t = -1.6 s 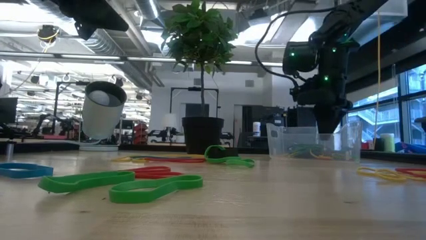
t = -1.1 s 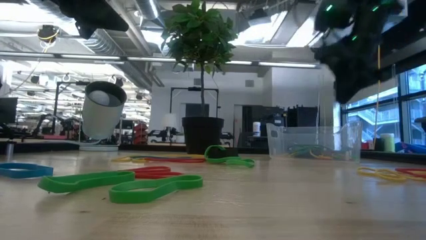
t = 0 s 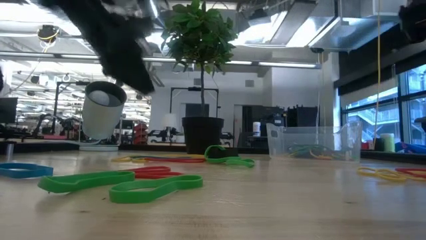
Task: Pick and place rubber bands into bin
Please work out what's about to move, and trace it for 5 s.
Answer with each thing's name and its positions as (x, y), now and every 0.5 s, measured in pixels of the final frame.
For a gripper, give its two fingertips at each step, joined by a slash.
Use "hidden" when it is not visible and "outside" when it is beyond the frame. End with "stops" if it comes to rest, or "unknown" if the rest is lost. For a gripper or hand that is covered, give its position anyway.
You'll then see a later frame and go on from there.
yellow rubber band: (189, 157) (189, 157) (189, 157) (189, 157) (189, 157) (189, 157) (189, 157) (189, 157) (205, 145) (233, 124) (266, 115)
robot's left gripper: (150, 98)/(154, 96) (173, 145)/(182, 144) (176, 163)/(177, 163) (220, 107)/(220, 107) (263, 62)/(263, 62) (184, 104)/(187, 104) (150, 143)/(154, 144) (166, 140)/(175, 139) (170, 166)/(176, 168) (214, 107)/(214, 107) (284, 50)/(284, 50)

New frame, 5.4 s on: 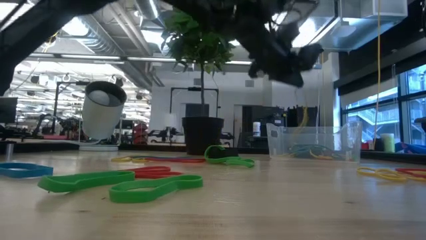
yellow rubber band: (301, 121) (299, 141) (298, 150) stops
green rubber band: (240, 163) (240, 163) (240, 163) (240, 163) (240, 163) (240, 163) (240, 163) (252, 155) (283, 136) (314, 117) (326, 119)
robot's left gripper: (303, 87)/(303, 87) (300, 109)/(305, 108) (320, 88)/(324, 86) (320, 98)/(320, 98) (263, 95)/(263, 95) (158, 79)/(158, 79) (127, 54)/(127, 54) (119, 55)/(119, 55) (119, 55)/(119, 55) (119, 53)/(119, 53) (130, 48)/(130, 48)
robot's right gripper: outside outside outside outside outside (295, 104)/(295, 104) (230, 156)/(241, 156) (240, 140)/(240, 140) (258, 57)/(258, 57) (313, 89)/(313, 89) (323, 140)/(325, 140)

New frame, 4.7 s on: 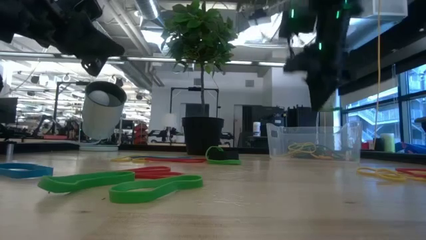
green rubber band: (326, 109) (327, 125) (327, 140) (328, 153) stops
blue rubber band: (23, 170) (23, 170) (23, 170) (23, 170) (23, 170) (22, 170) (19, 170) (16, 172) (16, 172) (22, 166) (111, 137)
robot's left gripper: (123, 51)/(123, 51) (130, 49)/(130, 49) (130, 49)/(130, 49) (130, 67)/(130, 67) (113, 95)/(103, 92) (57, 159)/(40, 160) (31, 173)/(27, 173) (19, 154)/(19, 154) (11, 159)/outside (4, 174)/(4, 174) (202, 62)/(202, 62)
robot's right gripper: (315, 114)/(315, 114) (325, 141)/(329, 140) (316, 115)/(323, 116) (326, 87)/(326, 87) (402, 107)/(402, 107) outside outside outside outside outside outside

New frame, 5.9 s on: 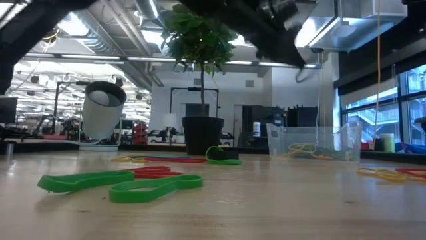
blue rubber band: (307, 73) (302, 127) (296, 147) stops
robot's left gripper: (306, 68)/(306, 68) (296, 121)/(298, 122) (296, 99)/(301, 98) (280, 62)/(281, 62) (265, 90)/(265, 90) (154, 58)/(154, 58) (124, 38)/(124, 38) (119, 56)/(119, 56) (119, 66)/(119, 66) (134, 57)/(134, 57) (137, 54)/(137, 54)

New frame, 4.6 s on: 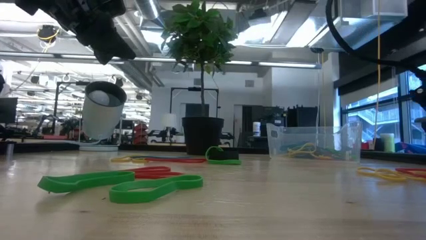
black rubber band: hidden hidden (316, 119) (321, 132) (326, 145) stops
yellow rubber band: (129, 159) (129, 159) (129, 159) (129, 159) (129, 159) (129, 159) (129, 159) (131, 158) (152, 125) (171, 89) (166, 86)
teal rubber band: (141, 158) (141, 158) (141, 158) (141, 158) (141, 158) (141, 158) (141, 158) (141, 158) (148, 143) (173, 119) (174, 119)
robot's left gripper: (134, 57)/(134, 57) (139, 52)/(139, 52) (140, 52)/(140, 51) (141, 56)/(141, 56) (142, 57)/(142, 57) (145, 71)/(146, 69) (136, 122)/(135, 121) (128, 162)/(127, 163) (143, 123)/(143, 123) (173, 65)/(173, 65) (161, 71)/(161, 71)
robot's right gripper: outside (420, 97)/(420, 97) (299, 96)/(299, 96) (316, 134)/(318, 134) (314, 121)/(319, 121) (280, 68)/(280, 69) (356, 99)/(356, 99) outside outside outside outside

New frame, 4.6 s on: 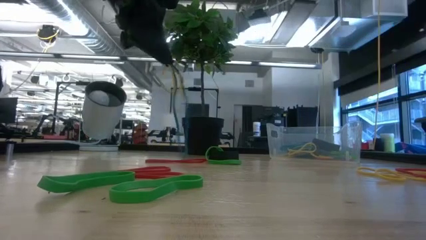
yellow rubber band: (174, 81) (164, 87) (161, 87) (158, 87) (158, 88) (156, 132) (155, 158) (156, 155) (169, 140) (187, 123) (182, 137)
teal rubber band: (178, 115) (173, 120) (170, 120) (166, 121) (165, 121) (155, 145) (148, 161) (148, 161) (154, 160) (162, 161) (162, 162)
red rubber band: (175, 161) (175, 161) (175, 161) (175, 161) (175, 161) (175, 161) (175, 161) (176, 161) (187, 140) (190, 114) (183, 114)
robot's left gripper: (169, 66)/(169, 66) (162, 71)/(162, 71) (163, 73)/(164, 72) (163, 73)/(163, 73) (163, 75)/(164, 74) (161, 81)/(161, 81) (153, 112)/(155, 111) (156, 160)/(158, 162) (170, 131)/(170, 131) (186, 76)/(186, 76) (182, 61)/(182, 61)

